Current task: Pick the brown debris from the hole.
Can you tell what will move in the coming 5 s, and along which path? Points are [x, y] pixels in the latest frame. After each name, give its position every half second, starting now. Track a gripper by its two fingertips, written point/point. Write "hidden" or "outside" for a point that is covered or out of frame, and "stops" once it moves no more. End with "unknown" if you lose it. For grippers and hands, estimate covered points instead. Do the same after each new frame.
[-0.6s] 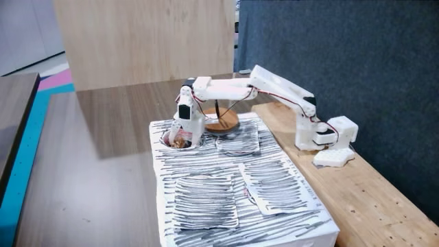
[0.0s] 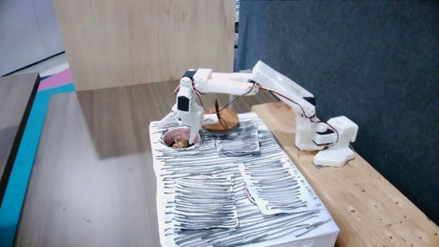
brown crumpled debris: [180, 143] [180, 143] [180, 143] [182, 143] [188, 141] [187, 134] [183, 116] [191, 142] [192, 145] [197, 159] [200, 167]
gripper: [187, 142]/[164, 137] [188, 145]/[169, 142] [189, 146]/[176, 143] [194, 155]/[182, 153] [194, 154]/[193, 154] [191, 150]/[190, 149] [182, 123]/[182, 123] [191, 154]/[191, 154] [192, 155]/[184, 156] [191, 155]/[177, 158] [191, 155]/[177, 158]

